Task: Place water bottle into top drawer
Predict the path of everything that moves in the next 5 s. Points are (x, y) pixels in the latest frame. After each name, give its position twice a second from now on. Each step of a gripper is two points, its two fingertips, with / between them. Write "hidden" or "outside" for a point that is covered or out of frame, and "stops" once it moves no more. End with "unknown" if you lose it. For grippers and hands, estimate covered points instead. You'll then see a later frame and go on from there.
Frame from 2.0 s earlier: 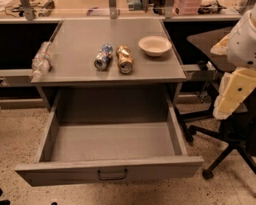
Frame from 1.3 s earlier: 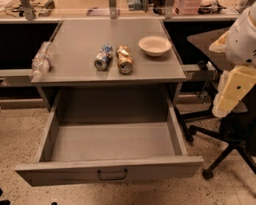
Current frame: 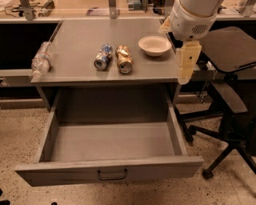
robot gripper: (159, 31)/(182, 82) (117, 48)/(158, 87) (106, 52)/(152, 87) (95, 47)/(142, 82) (76, 40)/(125, 69) (68, 37)/(119, 63) (64, 37)/(116, 62) (59, 30)/(109, 58) (50, 18)/(97, 51) (41, 12)/(80, 45) (36, 23)/(59, 44)

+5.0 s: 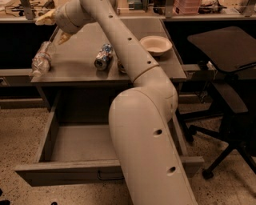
clear plastic water bottle: (43, 59) (43, 59) (43, 59) (42, 59) (38, 58) (39, 58) (40, 58) (45, 51) (47, 44) (46, 46) (45, 48)
robot gripper: (36, 23)/(59, 44) (38, 30)/(59, 48) (35, 30)/(64, 53) (28, 39)/(56, 57) (25, 47)/(52, 62) (26, 49)/(52, 61) (28, 48)/(52, 61) (37, 41)/(58, 54) (41, 35)/(59, 48) (39, 38)/(57, 48) (37, 41)/(56, 49)

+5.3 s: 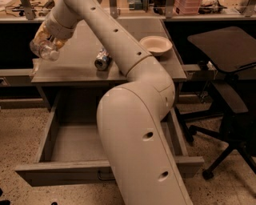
clear plastic water bottle: (44, 49) (40, 54) (36, 59) (37, 64) (43, 74) (53, 85) (62, 86) (77, 98) (91, 111) (94, 114) (98, 119)
robot gripper: (35, 42)/(54, 49) (28, 49)/(49, 51) (21, 56)/(43, 54) (22, 60)/(45, 58) (27, 71)/(50, 67) (36, 84)/(57, 77) (46, 84)/(64, 78) (60, 98)/(76, 90) (75, 113)/(88, 102) (79, 117)/(89, 106) (84, 123)/(91, 111)

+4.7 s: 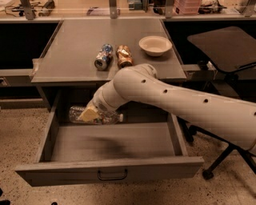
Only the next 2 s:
clear plastic water bottle: (95, 115) (99, 121) (103, 127) stops
robot gripper: (80, 119)/(90, 107) (86, 125)/(92, 113) (92, 131)/(94, 119) (92, 130)/(95, 117) (92, 129)/(97, 112)

